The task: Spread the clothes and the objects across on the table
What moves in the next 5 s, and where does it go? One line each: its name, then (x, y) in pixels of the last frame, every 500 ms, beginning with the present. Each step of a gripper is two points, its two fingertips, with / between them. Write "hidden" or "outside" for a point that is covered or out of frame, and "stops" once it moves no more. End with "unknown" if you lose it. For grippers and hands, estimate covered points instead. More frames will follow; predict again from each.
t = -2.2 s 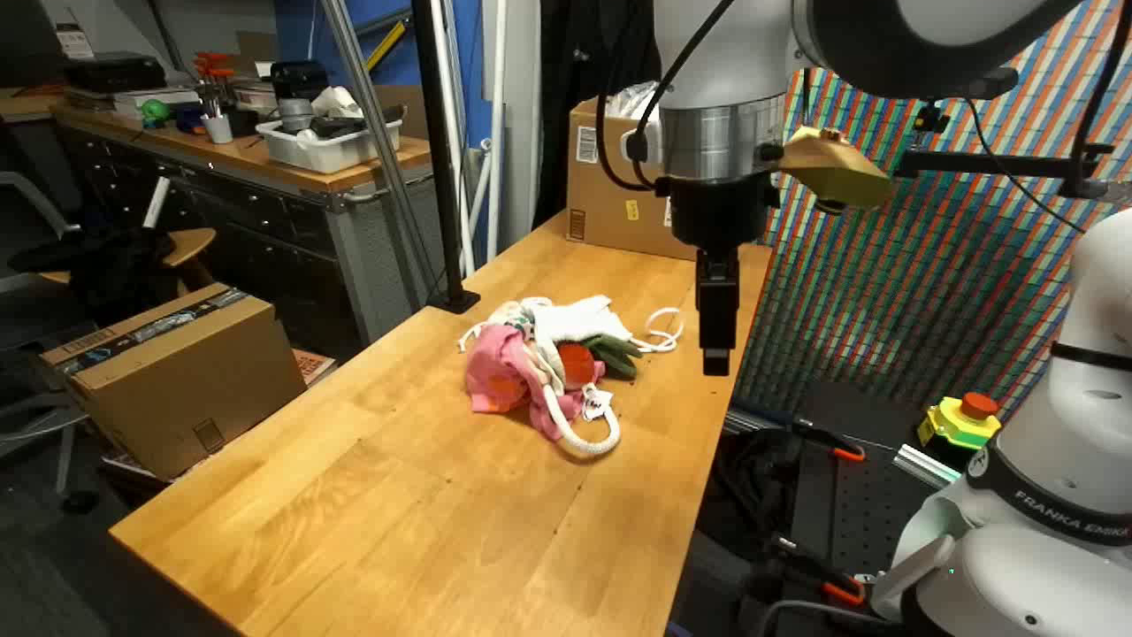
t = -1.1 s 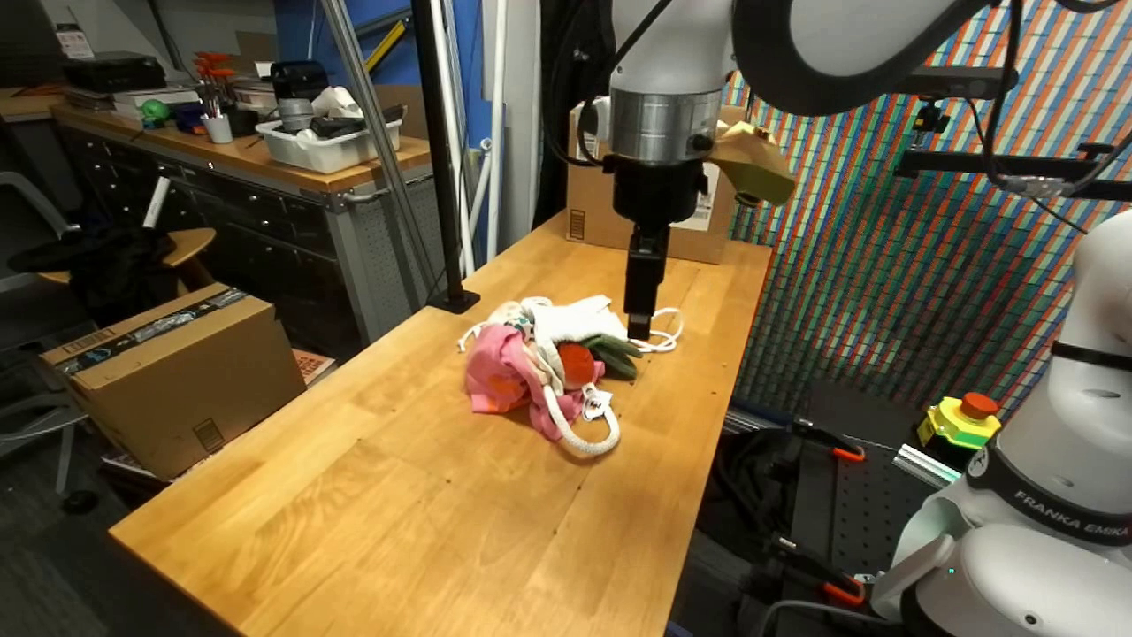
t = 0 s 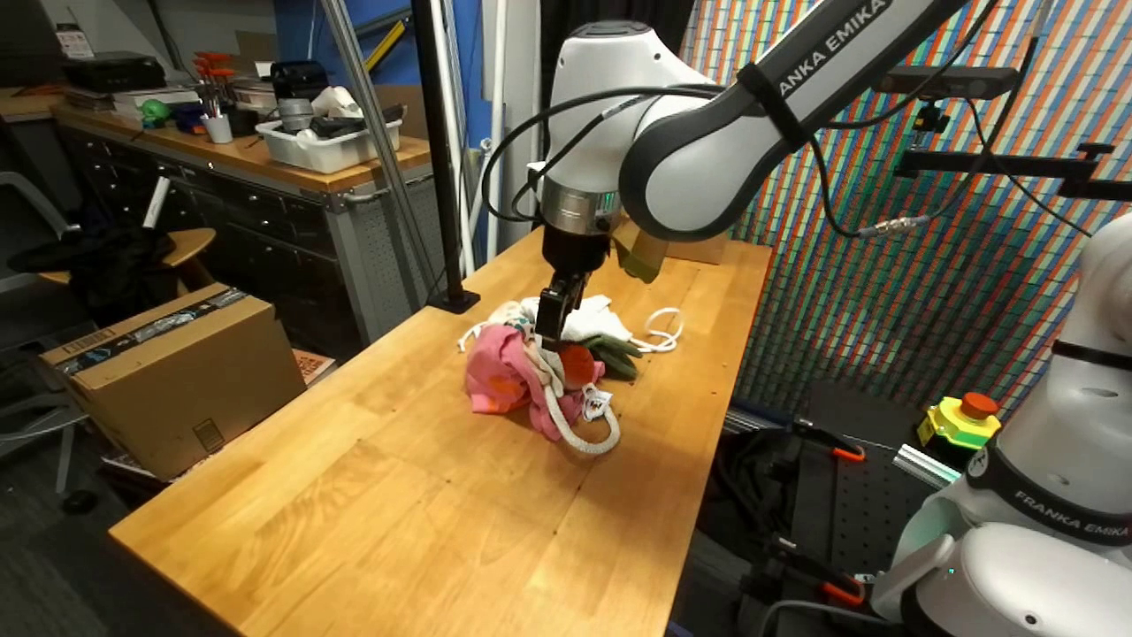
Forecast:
white towel: (570, 327) (570, 327) (570, 328) (571, 330) (571, 331) (572, 331) (564, 311) (557, 281) (550, 251) (542, 224) (500, 252)
gripper: (571, 307)/(551, 346) (564, 307)/(541, 347) (560, 308)/(535, 346) (554, 321)/(542, 338) (552, 328)/(549, 331) (567, 320)/(564, 324) (547, 271)/(544, 274) (541, 221)/(538, 225) (548, 149)/(544, 154) (548, 114)/(544, 120) (497, 138)/(493, 144)

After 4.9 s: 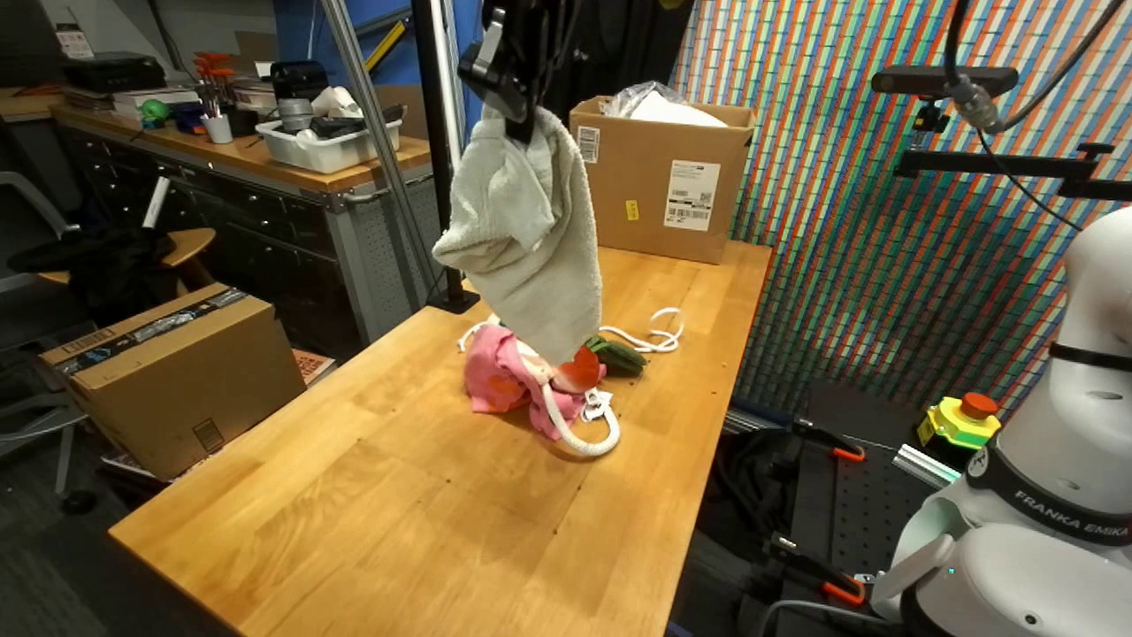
white towel: (525, 232) (427, 308) (315, 382) (275, 394) (283, 424) (312, 479) (318, 490) stops
gripper: (521, 124)/(517, 130) (408, 193)/(403, 201) (287, 275)/(281, 283) (244, 297)/(237, 304) (249, 303)/(241, 311) (314, 277)/(273, 325) (366, 259)/(313, 329) (451, 269)/(411, 331) (518, 291)/(495, 348) (549, 321)/(539, 372) (573, 331)/(565, 378)

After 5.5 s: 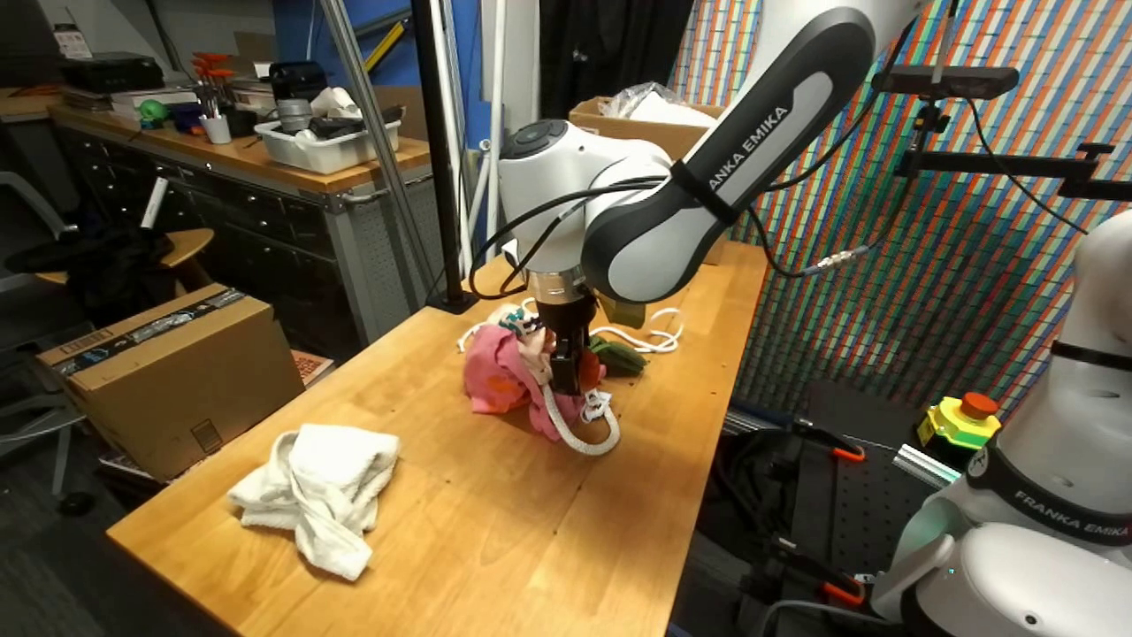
red plush radish with green leaves: (592, 363) (592, 363) (593, 363) (592, 354) (585, 323) (576, 277) (568, 239) (569, 215) (578, 209) (582, 222) (579, 254)
gripper: (582, 344)/(575, 390) (582, 343)/(573, 388) (581, 349)/(572, 381) (577, 356)/(574, 367) (568, 313)/(564, 321) (561, 267)/(557, 275) (553, 225)/(549, 233) (551, 202)/(546, 209) (565, 196)/(559, 201) (580, 189)/(570, 197) (588, 184)/(558, 206)

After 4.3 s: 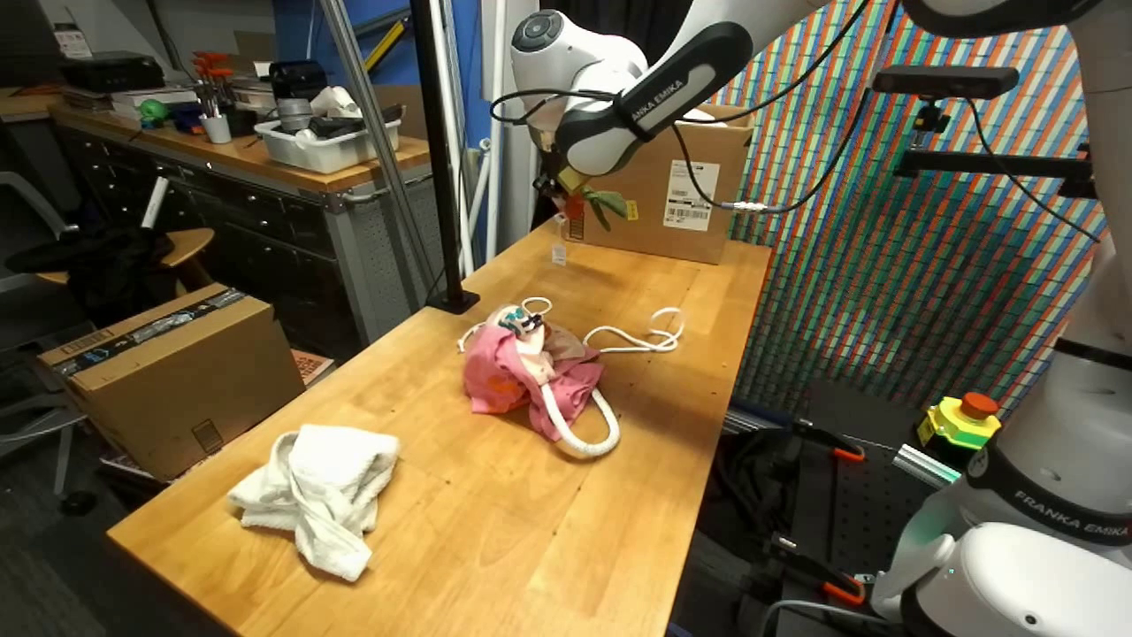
red plush radish with green leaves: (584, 207) (581, 239) (578, 267) stops
gripper: (573, 191)/(567, 196) (587, 187)/(566, 202) (582, 185)/(547, 211) (545, 229)/(514, 262) (515, 277)/(488, 320) (514, 288)/(497, 333) (524, 290)/(522, 334) (530, 309)/(541, 351) (534, 323)/(542, 349) (536, 334)/(536, 337) (516, 323)/(516, 325)

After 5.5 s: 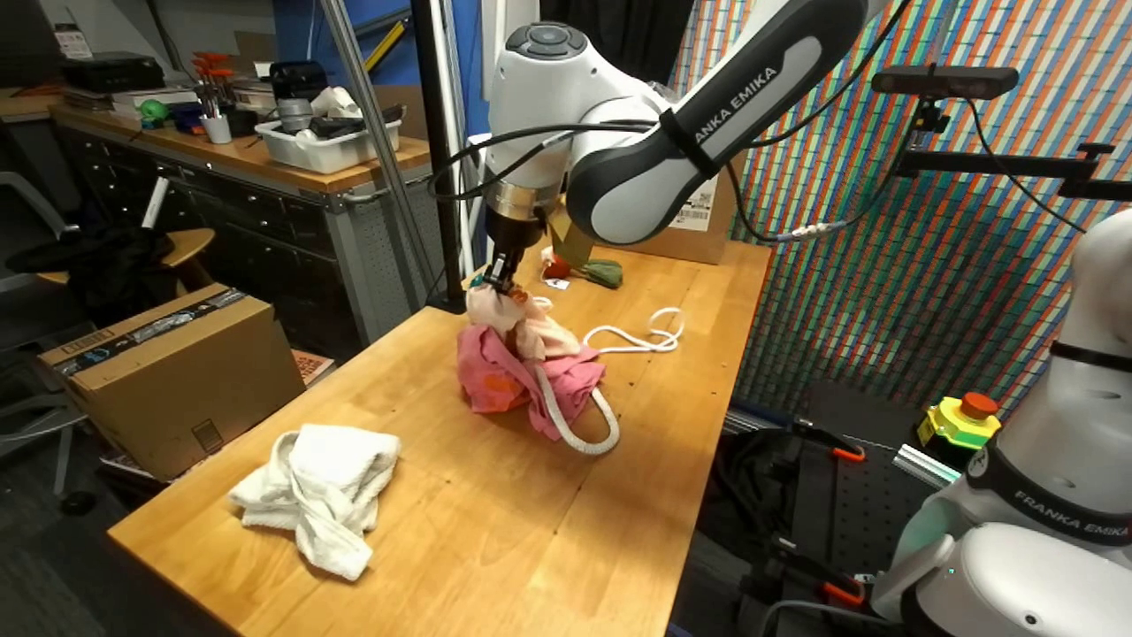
peach patterned cloth: (522, 322) (529, 292) (564, 277) (622, 280) (670, 281) (697, 267) stops
thin white cord: (598, 331) (598, 331) (602, 331) (614, 327) (637, 322) (656, 313) stops
gripper: (502, 287)/(501, 290) (524, 232)/(522, 234) (578, 214)/(576, 216) (649, 216)/(646, 218) (694, 220)/(691, 221) (718, 204)/(715, 205) (723, 209)/(720, 210) (732, 221)/(720, 223) (737, 222)/(699, 225) (720, 218)/(672, 226) (677, 250)/(628, 270)

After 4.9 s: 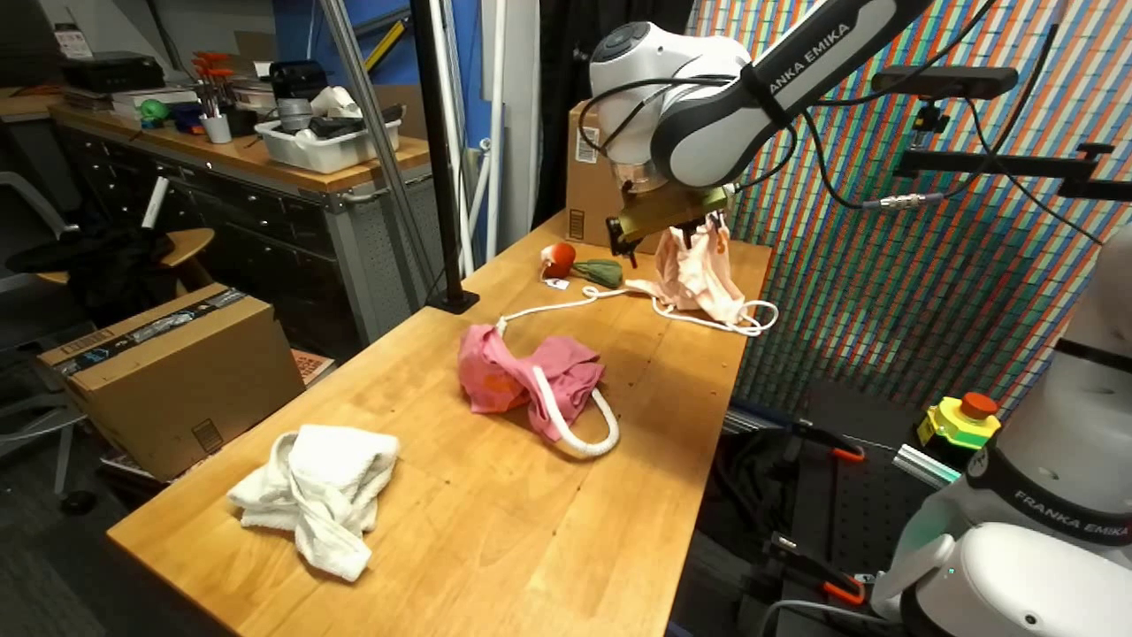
gripper: (683, 244)/(635, 263) (634, 285)/(588, 316) (599, 319)/(563, 361) (578, 357)/(553, 406) (579, 379)/(561, 431) (583, 398)/(570, 450) (573, 394)/(561, 446) (576, 402)/(567, 447) (580, 425)/(577, 440) (578, 439)/(577, 445) (553, 440)/(552, 446)

